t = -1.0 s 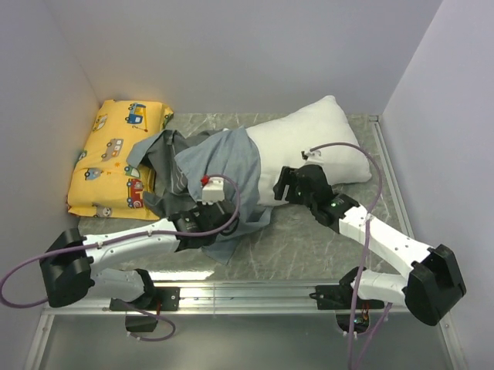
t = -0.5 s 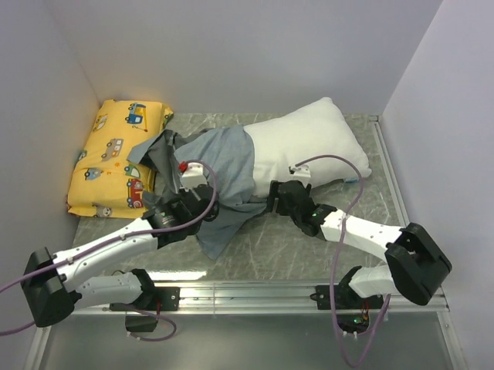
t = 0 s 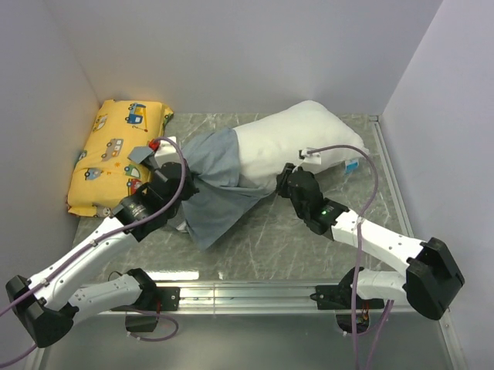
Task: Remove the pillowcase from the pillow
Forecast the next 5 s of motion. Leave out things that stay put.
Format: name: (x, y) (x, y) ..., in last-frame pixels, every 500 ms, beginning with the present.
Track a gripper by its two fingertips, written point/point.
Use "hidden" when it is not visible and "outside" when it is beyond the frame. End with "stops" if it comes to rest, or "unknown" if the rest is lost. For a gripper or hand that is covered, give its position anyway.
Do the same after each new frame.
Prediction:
white pillow: (276, 154) (272, 156) (276, 165) (279, 171) (276, 166) (281, 169) (280, 165) (275, 162) (279, 165) (281, 161) (294, 156)
grey-blue pillowcase: (205, 187) (201, 186) (210, 196) (210, 193) (205, 185) (208, 185) (206, 180) (195, 179) (192, 186) (192, 187) (199, 187)
robot's left gripper: (191, 174)/(191, 174) (191, 169)/(191, 169) (184, 143)/(184, 143) (203, 127)/(211, 126) (183, 116)/(212, 113) (218, 177)/(235, 177) (224, 168)/(224, 168) (178, 147)/(178, 147) (170, 163)/(170, 163) (181, 168)/(181, 168) (168, 156)/(168, 156)
robot's right gripper: (278, 176)/(285, 177) (267, 181)/(288, 185) (287, 164)/(287, 164) (268, 151)/(268, 151) (263, 140)/(266, 141) (264, 137)/(282, 141) (283, 159)/(306, 163) (295, 163)/(295, 163) (302, 164)/(308, 166) (233, 163)/(256, 156) (262, 161)/(262, 161)

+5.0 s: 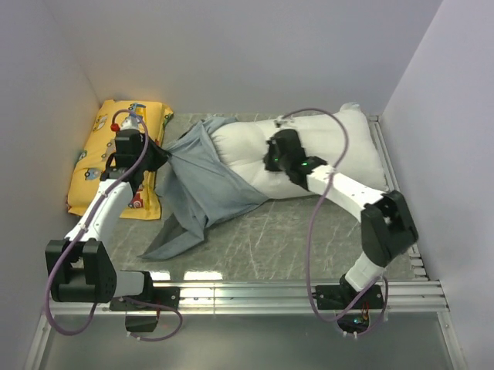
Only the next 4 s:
white pillow: (295, 156) (318, 160) (320, 160) (320, 160) (322, 154) (303, 162) (292, 168) (288, 170) (286, 171)
grey-blue pillowcase: (200, 187) (210, 193) (214, 200) (215, 200) (215, 198) (212, 200) stops
robot's left gripper: (168, 154)/(168, 154) (162, 154)/(170, 147) (221, 172)/(241, 170) (233, 202)/(234, 202) (210, 207)/(210, 207) (207, 205)/(223, 200) (181, 188)/(200, 179) (181, 183)/(203, 179) (174, 185)/(197, 182)
robot's right gripper: (267, 161)/(267, 161) (291, 160)/(291, 160) (292, 162)/(292, 162) (291, 156)/(291, 156) (306, 135)/(306, 135) (287, 136)/(287, 136) (260, 143)/(260, 143) (246, 151)/(266, 152) (295, 180)/(316, 180)

